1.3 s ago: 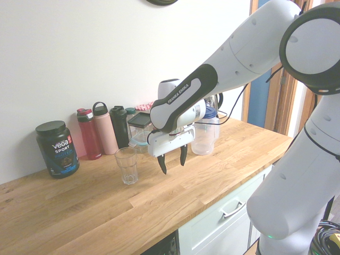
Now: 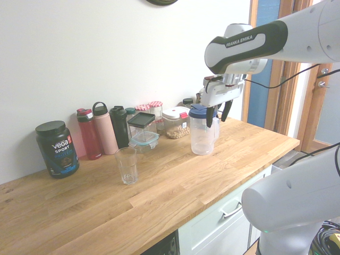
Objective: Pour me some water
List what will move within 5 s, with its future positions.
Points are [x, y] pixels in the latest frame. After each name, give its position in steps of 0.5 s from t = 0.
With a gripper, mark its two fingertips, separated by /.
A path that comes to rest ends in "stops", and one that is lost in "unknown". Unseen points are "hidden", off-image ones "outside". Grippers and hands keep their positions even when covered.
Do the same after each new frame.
clear pitcher with blue lid: [203, 130] [203, 130] [203, 130] [203, 129] [201, 129] [197, 129] [185, 130] [171, 133] [162, 134] [159, 132] [153, 132]
robot gripper: [209, 127]/[223, 121] [210, 130]/[223, 125] [206, 132]/[219, 126] [205, 131]/[217, 126] [207, 130]/[214, 127] [206, 128]/[209, 127] [195, 125]/[197, 124] [183, 125]/[184, 123] [171, 123]/[173, 122] [165, 119]/[167, 117] [159, 120]/[161, 118]

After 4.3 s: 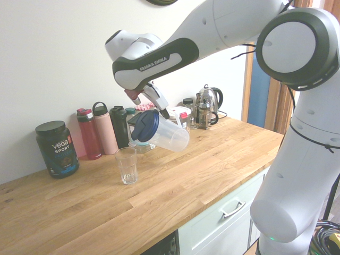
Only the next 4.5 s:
clear pitcher with blue lid: [161, 131] [155, 132] [150, 133] [150, 122] [168, 109] [179, 113] [187, 121] [191, 125] [192, 126] [193, 129]
robot gripper: [167, 118]/[169, 117] [161, 120]/[163, 118] [155, 121]/[157, 119] [161, 110]/[162, 108] [182, 98]/[183, 96] [190, 106]/[192, 104] [195, 119]/[198, 118] [198, 126]/[200, 125] [199, 127]/[203, 125] [199, 129]/[208, 125]

